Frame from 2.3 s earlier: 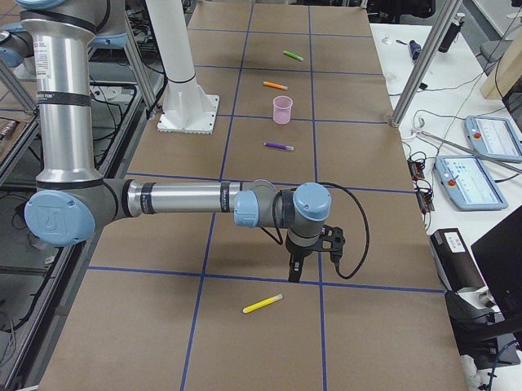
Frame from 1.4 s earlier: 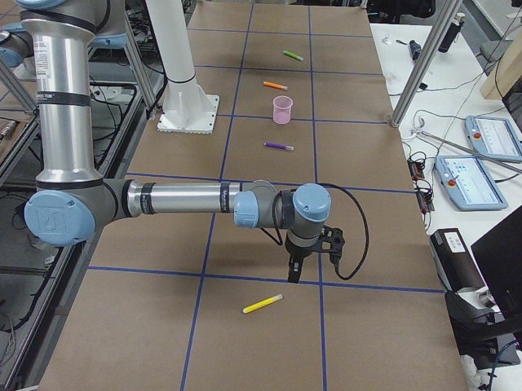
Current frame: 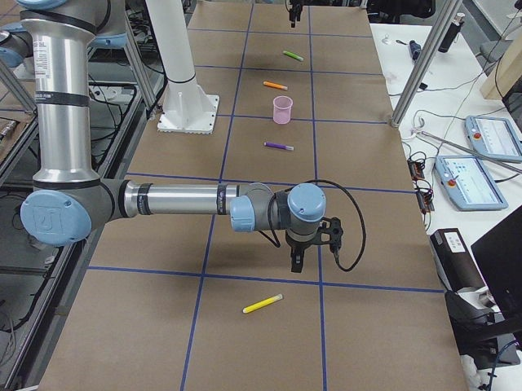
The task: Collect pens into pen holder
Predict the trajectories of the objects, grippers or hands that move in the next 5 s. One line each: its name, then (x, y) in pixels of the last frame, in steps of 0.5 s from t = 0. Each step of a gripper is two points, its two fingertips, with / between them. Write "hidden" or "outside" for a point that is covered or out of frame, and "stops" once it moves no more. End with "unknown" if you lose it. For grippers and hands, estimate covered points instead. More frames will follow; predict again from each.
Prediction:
robot's left gripper: (298, 25)/(293, 30) (301, 41)/(293, 46) (301, 47)/(293, 52) (296, 53)/(289, 58) (296, 54)/(289, 59) (296, 55)/(289, 60) (296, 56)/(290, 60) (295, 56)/(290, 60) stops

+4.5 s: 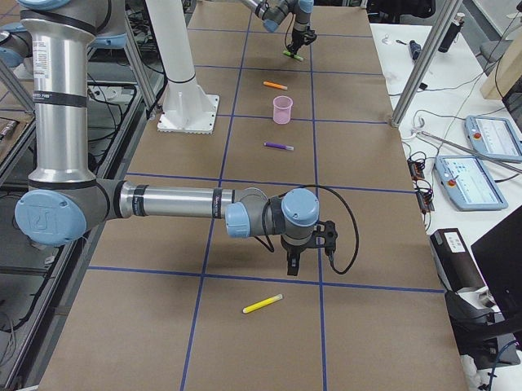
green pen: (293, 55) (292, 55) (292, 57) (292, 59) (290, 69) (286, 81) (285, 91) (284, 99) (284, 105) (283, 108) (282, 110)
robot's left gripper: (294, 57)/(291, 59) (292, 58)/(290, 59) (297, 52)/(295, 53) (294, 58)/(292, 59) (287, 73)/(285, 75) (287, 84)/(284, 85) (288, 92)/(286, 94) (289, 97)/(287, 99) (294, 91)/(283, 99) (299, 78)/(287, 88) (302, 60)/(293, 68)
robot's right gripper: (293, 241)/(292, 269) (293, 241)/(292, 269) (293, 240)/(292, 268) (293, 241)/(292, 268) (293, 240)/(292, 268) (293, 241)/(292, 269) (292, 241)/(292, 269) (292, 241)/(292, 269) (294, 240)/(293, 268) (292, 248)/(292, 276) (291, 275)/(296, 303)

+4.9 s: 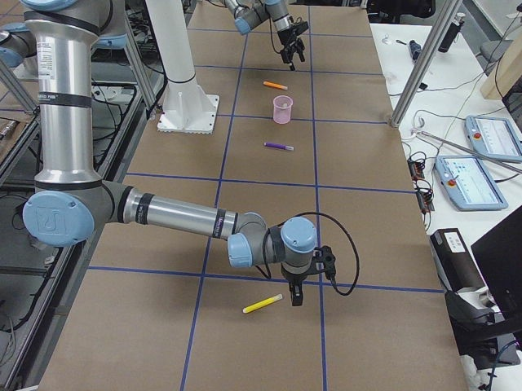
yellow pen: (263, 304) (263, 304) (263, 304) (263, 304) (263, 304) (263, 304) (263, 303) (265, 302) (267, 296) (281, 240) (296, 184)
robot's left gripper: (303, 64)/(293, 71) (299, 53)/(291, 60) (298, 52)/(291, 59) (297, 52)/(291, 59) (297, 52)/(291, 59) (297, 52)/(291, 59) (297, 52)/(291, 59) (297, 51)/(291, 58) stops
robot's right gripper: (292, 272)/(295, 300) (286, 280)/(291, 307) (277, 279)/(283, 304) (268, 287)/(274, 310) (266, 291)/(271, 311) (265, 291)/(271, 309) (264, 294)/(269, 308) (263, 299)/(266, 307) (268, 295)/(270, 300) (288, 256)/(290, 261) (307, 187)/(308, 191)

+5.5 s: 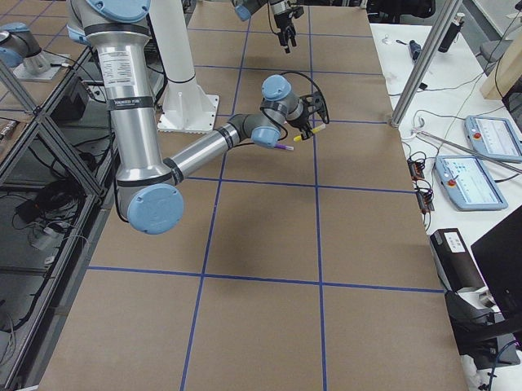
yellow pen: (309, 132) (295, 99) (290, 91) (290, 96) (290, 101) hidden hidden hidden hidden hidden hidden
robot's left gripper: (295, 49)/(289, 55) (295, 49)/(289, 55) (295, 49)/(289, 55) (295, 49)/(289, 55) (295, 49)/(289, 55) (294, 52)/(289, 58) (294, 61)/(287, 70) (287, 72)/(279, 80) (285, 76)/(278, 83) (284, 81)/(277, 88) (280, 85)/(275, 90)
robot's right gripper: (310, 132)/(311, 136) (294, 92)/(294, 95) (292, 84)/(292, 88) (293, 88)/(294, 91) (292, 87)/(293, 95) (290, 78)/(291, 96) (293, 96)/(294, 113) (301, 113)/(300, 132) (303, 127)/(302, 147) stops

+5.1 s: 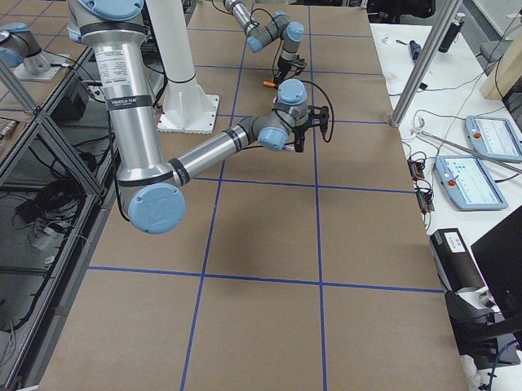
robot's left gripper: (280, 85)/(275, 90) (279, 86)/(275, 90) (278, 88)/(276, 89) (281, 86)/(279, 88) (292, 81)/(290, 82) (291, 87)/(288, 89) (290, 92)/(287, 94) (289, 96)/(287, 98) (291, 97)/(289, 99) (294, 94)/(287, 100) (304, 79)/(293, 89)

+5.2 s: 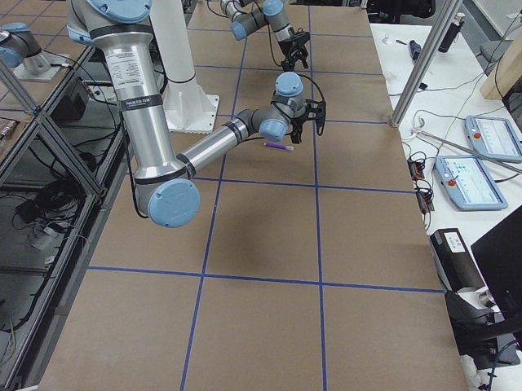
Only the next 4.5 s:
robot's left gripper: (306, 70)/(296, 81) (310, 49)/(301, 58) (313, 31)/(307, 38) (312, 26)/(307, 33) stops
robot's right gripper: (303, 121)/(299, 141) (291, 116)/(287, 133) (287, 130)/(282, 145) (287, 135)/(283, 147) (283, 140)/(280, 151) stops

